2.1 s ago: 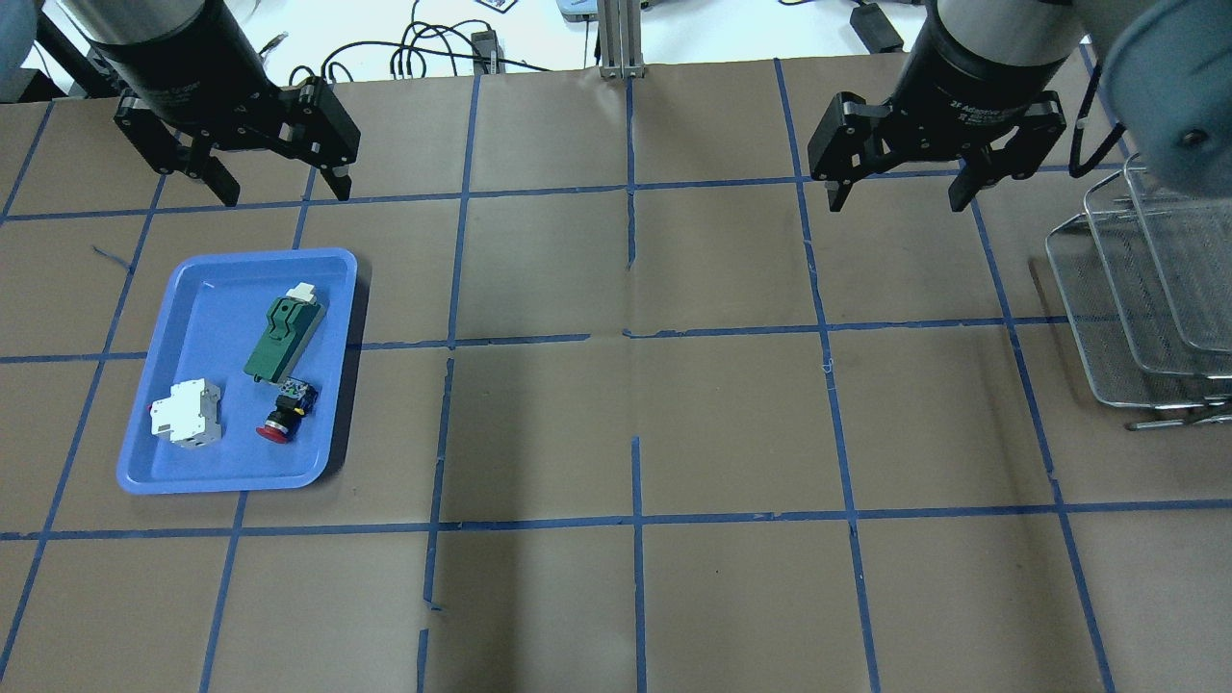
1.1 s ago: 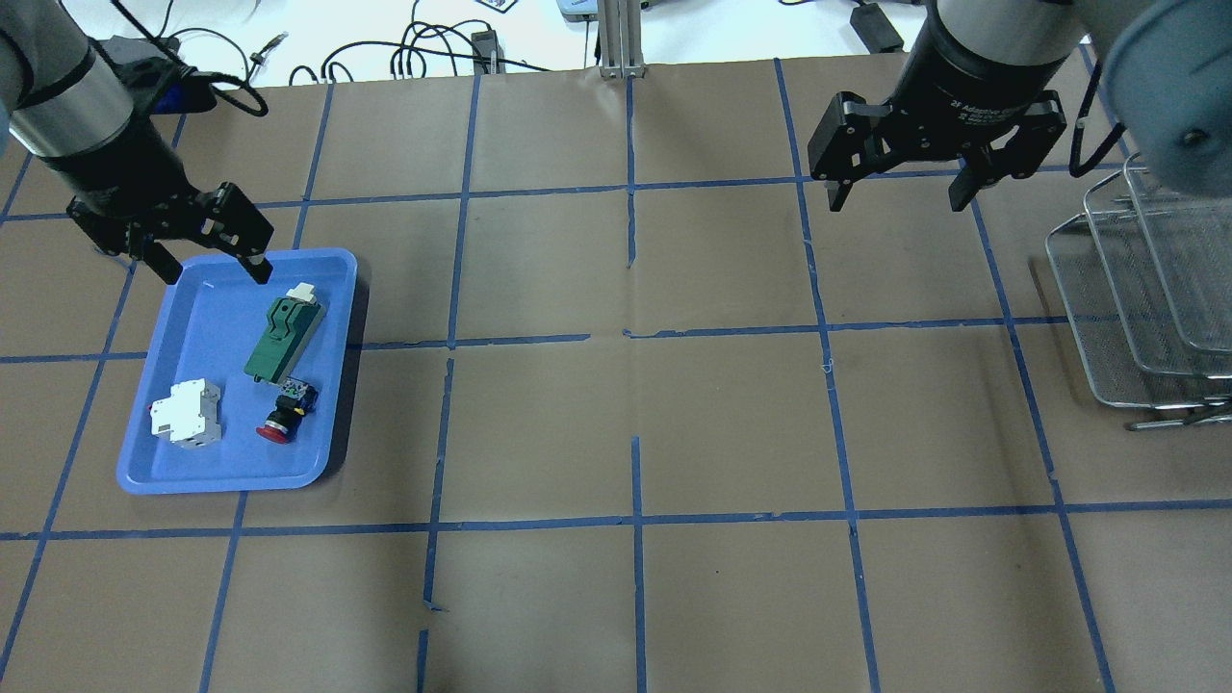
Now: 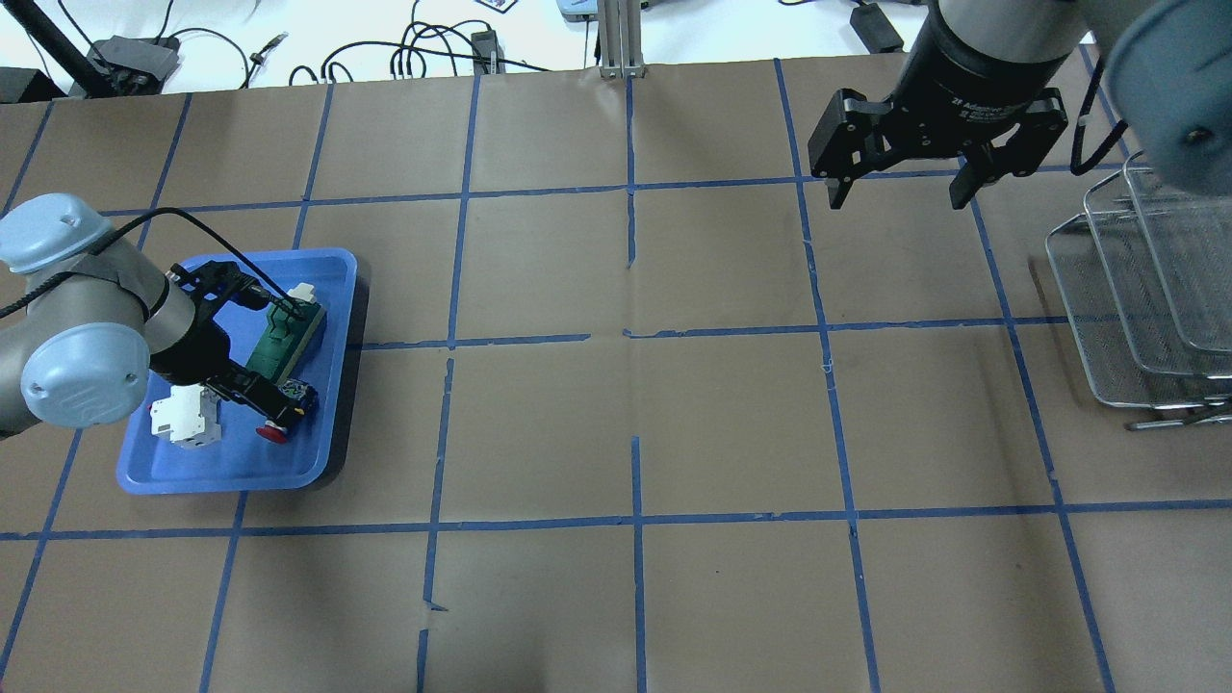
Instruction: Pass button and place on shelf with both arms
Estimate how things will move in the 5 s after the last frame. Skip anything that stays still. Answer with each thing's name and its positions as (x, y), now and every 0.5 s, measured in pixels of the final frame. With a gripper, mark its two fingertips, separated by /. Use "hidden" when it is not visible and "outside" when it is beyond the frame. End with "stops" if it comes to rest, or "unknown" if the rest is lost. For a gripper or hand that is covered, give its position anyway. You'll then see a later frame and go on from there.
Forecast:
red-capped black push button: (285, 412) (285, 412) (285, 412) (279, 397) (311, 322) (438, 279) (589, 288) (665, 294) (702, 286) (713, 285) (728, 292)
robot's left gripper: (217, 401)/(269, 425) (241, 416)/(291, 439) (252, 423)/(290, 441) (260, 420)/(278, 429) (260, 347)/(279, 358) (410, 273)/(427, 293) (608, 307)/(626, 332) (672, 318)/(691, 345) (686, 301)/(705, 328) (690, 292)/(706, 320) (707, 300)/(720, 331)
robot's right gripper: (837, 200)/(950, 201) (837, 200)/(950, 201) (836, 198)/(948, 200) (847, 190)/(959, 193) (929, 142)/(1043, 150) (1039, 107)/(1154, 124) (1022, 108)/(1102, 157) (1023, 107)/(1060, 174) (976, 200)/(976, 264) (935, 207)/(925, 277) (803, 179)/(804, 246)

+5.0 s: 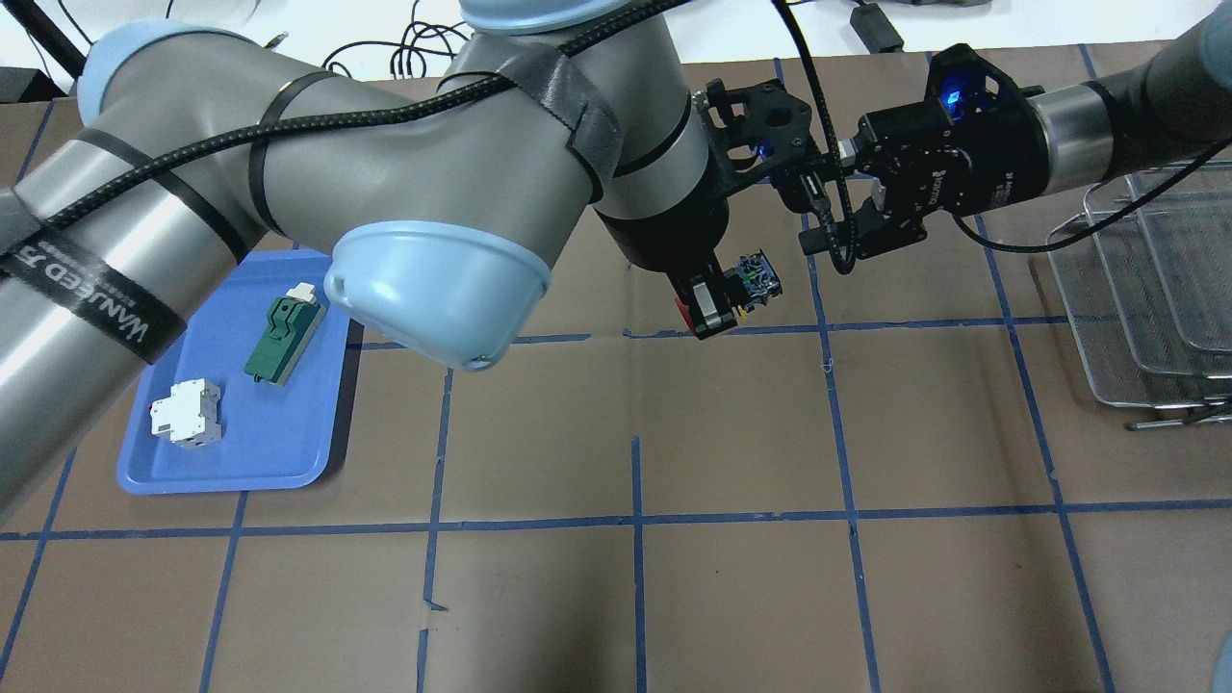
red-capped black push button: (730, 293) (734, 292) (737, 289) (739, 290) (746, 289) (783, 281) (904, 279) (1066, 240) (1214, 211) (1230, 239) (1207, 232)
robot's left gripper: (707, 300)/(720, 331) (712, 299)/(725, 330) (715, 295)/(727, 326) (714, 296)/(727, 328) (707, 293)/(731, 342) (689, 271)/(731, 356) (532, 238)/(592, 296) (354, 233)/(429, 270) (256, 223)/(350, 240) (259, 228)/(362, 222) (253, 216)/(357, 206)
robot's right gripper: (796, 179)/(798, 245) (756, 212)/(763, 277) (760, 234)/(768, 297) (756, 279)/(761, 304) (760, 282)/(765, 306) (796, 260)/(800, 282) (916, 278)/(927, 282) (1085, 226)/(1107, 217) outside outside outside

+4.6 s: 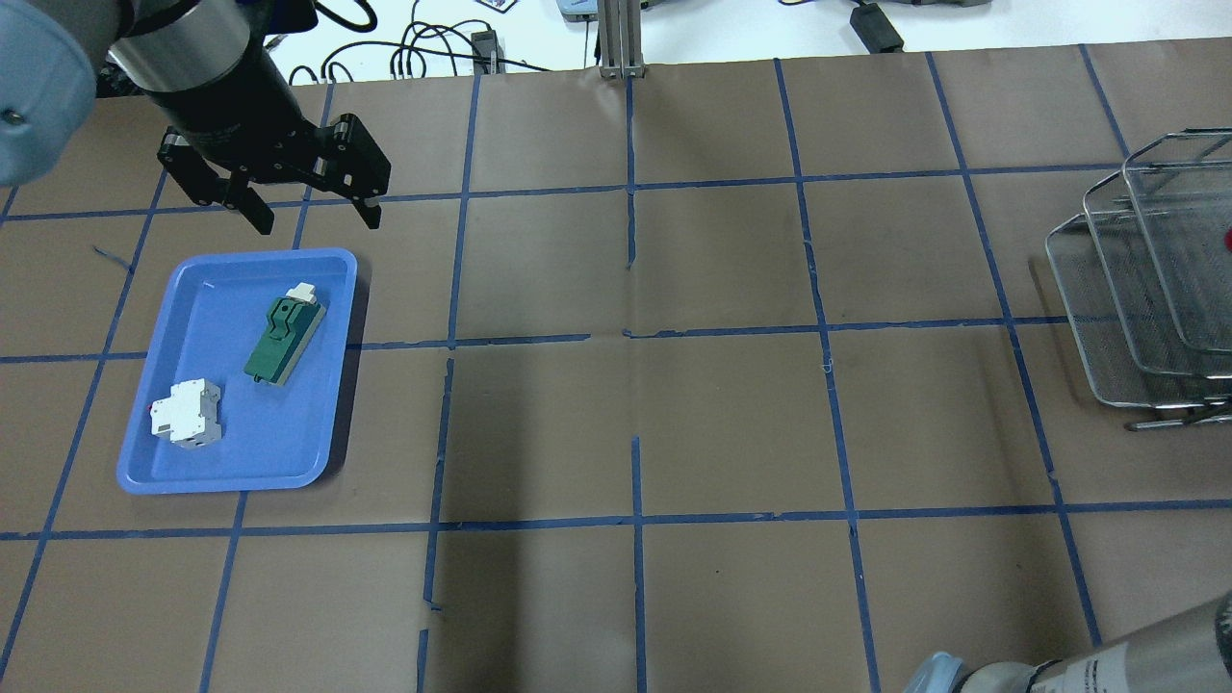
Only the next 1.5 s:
red-capped black push button: (1230, 239) (1201, 230) stops
robot's right gripper: outside outside (1096, 184)/(1183, 160) (861, 198)/(972, 191)

